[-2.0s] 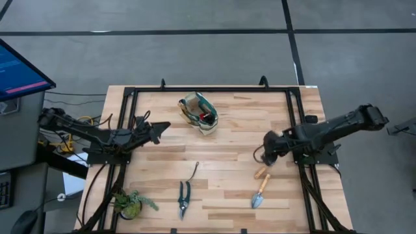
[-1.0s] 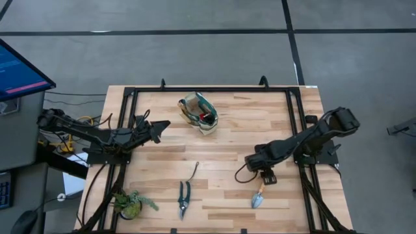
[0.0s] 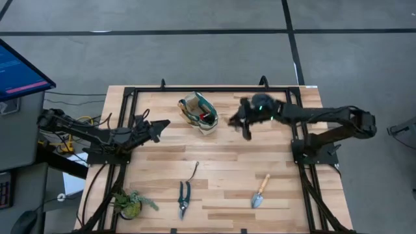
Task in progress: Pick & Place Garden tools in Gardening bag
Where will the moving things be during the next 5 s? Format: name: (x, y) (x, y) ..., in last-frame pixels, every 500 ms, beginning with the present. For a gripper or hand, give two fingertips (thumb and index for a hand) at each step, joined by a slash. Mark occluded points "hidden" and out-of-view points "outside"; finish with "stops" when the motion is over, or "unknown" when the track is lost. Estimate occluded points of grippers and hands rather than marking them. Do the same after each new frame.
narrow wooden-handled trowel: (238, 124) (228, 114) (219, 104) (214, 96) (217, 92) (218, 93) (217, 93) (213, 98) (207, 107) (205, 115) (222, 118)
robot's left gripper: (169, 120)/(170, 121) (166, 116)/(167, 116) (163, 112)/(164, 112) (166, 113)/(166, 113) (179, 117)/(179, 117) (190, 124)/(190, 124) (173, 124)/(173, 124) (179, 115)/(179, 115) (181, 105)/(181, 105) stops
robot's right gripper: (227, 122)/(227, 120) (224, 99)/(224, 97) (214, 99)/(213, 96) (216, 80)/(216, 78) (214, 81)/(213, 79) (216, 93)/(216, 92) (216, 90)/(215, 89) (212, 95)/(212, 94) (204, 104)/(204, 102) (201, 112)/(201, 111) (228, 89)/(228, 87)

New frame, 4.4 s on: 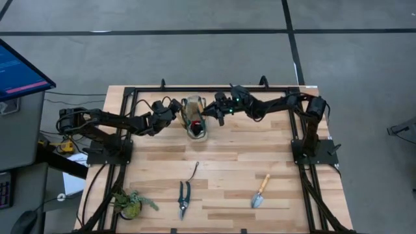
narrow wooden-handled trowel: (202, 114) (218, 117) (235, 120) (245, 124) (247, 132) (249, 139) (251, 143) (252, 143) (252, 141) (240, 114) (226, 84)
green and beige gardening bag: (194, 118) (196, 119) (197, 120) (199, 121) (200, 122) (201, 124) stops
robot's left gripper: (180, 104)/(180, 104) (183, 103)/(183, 103) (186, 106)/(186, 106) (186, 106)/(186, 106) (188, 107)/(188, 107) (191, 109)/(191, 109) (193, 110)/(193, 110) (184, 104)/(184, 104) stops
robot's right gripper: (200, 112)/(200, 111) (222, 94)/(223, 92) (230, 88)/(231, 86) (241, 125)/(240, 123) (249, 144)/(248, 142) (253, 149)/(249, 141) (245, 143)/(254, 140) (246, 142)/(256, 142) (248, 142)/(255, 143) (244, 125)/(246, 124) (224, 81)/(226, 80)

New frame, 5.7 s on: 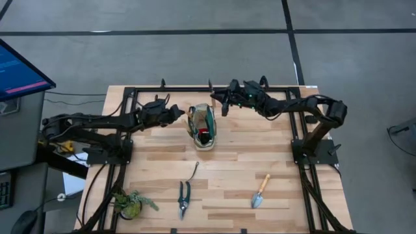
narrow wooden-handled trowel: (212, 94) (214, 102) (218, 90) (212, 95) (211, 97) (211, 99) (212, 102) (212, 105) (210, 107) (207, 108) (204, 108)
robot's right gripper: (210, 95)/(211, 93) (213, 102)/(213, 100) (217, 89)/(218, 87) (210, 94)/(210, 92) (209, 97)/(209, 95) (209, 99)/(210, 97) (208, 105)/(208, 102) (207, 111)/(208, 103) (209, 110)/(210, 102) (210, 115)/(210, 107) (215, 96)/(217, 88)

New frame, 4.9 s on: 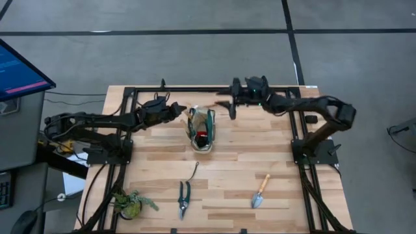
hand on the right: outside (229, 231)/(233, 220) (230, 228)/(232, 216) (230, 226)/(232, 213) (232, 226)/(234, 213) (236, 227)/(238, 214) (243, 231)/(246, 218) outside outside outside outside
robot's left gripper: (187, 107)/(187, 107) (183, 101)/(183, 101) (183, 101)/(183, 101) (183, 101)/(183, 101) (183, 101)/(183, 101) (181, 95)/(181, 95) (178, 85)/(180, 86) (188, 90)/(192, 93) (196, 91)/(199, 93) (199, 100)/(201, 103) (204, 108)/(206, 113)
robot's right gripper: (214, 102)/(216, 94) (209, 87)/(210, 79) (210, 101)/(210, 93) (214, 104)/(213, 96) (216, 107)/(214, 100) (217, 98)/(216, 94) (224, 85)/(224, 79) (230, 78)/(231, 73) (231, 78)/(232, 73) (234, 82)/(235, 77) (241, 91)/(242, 86)

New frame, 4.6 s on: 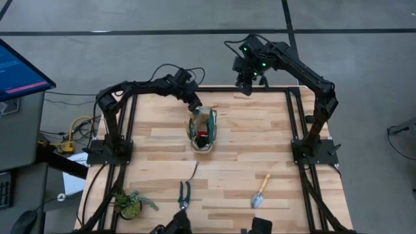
narrow wooden-handled trowel: (203, 107) (203, 107) (202, 107) (202, 107) (202, 107) (202, 107) (202, 108) (201, 107) (197, 91) (196, 75) (198, 58)
robot's left gripper: (200, 101)/(202, 105) (204, 110)/(206, 114) (202, 112)/(202, 112) (201, 95)/(201, 95) (201, 97)/(203, 103) (201, 100)/(203, 106) (202, 104)/(203, 110) (202, 108)/(202, 109) (197, 90)/(197, 91) (194, 74)/(195, 76) (196, 56)/(197, 58)
robot's right gripper: (236, 84)/(237, 79) (241, 92)/(242, 87) (240, 98)/(240, 93) (241, 88)/(241, 83) (240, 86)/(241, 81) (236, 80)/(238, 76) (236, 81)/(238, 77) (236, 82)/(238, 77) (233, 78)/(235, 73) (228, 78)/(230, 69) (209, 55)/(212, 46)

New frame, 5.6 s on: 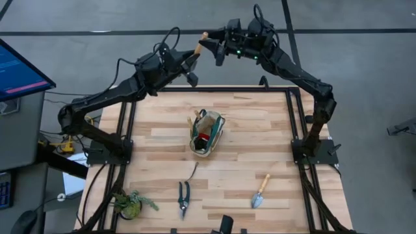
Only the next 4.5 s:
narrow wooden-handled trowel: (198, 48) (209, 48) (220, 48) (229, 67) (225, 98) (223, 107) (221, 113) (222, 112) (225, 109) (225, 107)
green and beige gardening bag: (207, 133) (207, 133) (207, 133) (207, 133) (207, 133) (207, 134) (210, 134) (218, 130) (221, 128) (221, 128)
robot's left gripper: (196, 51)/(197, 52) (200, 54)/(201, 55) (198, 52)/(202, 56) (189, 51)/(199, 62) (170, 44)/(180, 52) stops
robot's right gripper: (201, 40)/(204, 33) (199, 44)/(200, 41) (202, 42)/(203, 40) (228, 55)/(229, 53) (218, 93)/(219, 91) (216, 102)/(216, 100) (215, 109)/(215, 107) (217, 103)/(217, 101) (217, 104)/(217, 102) (220, 107)/(220, 98)

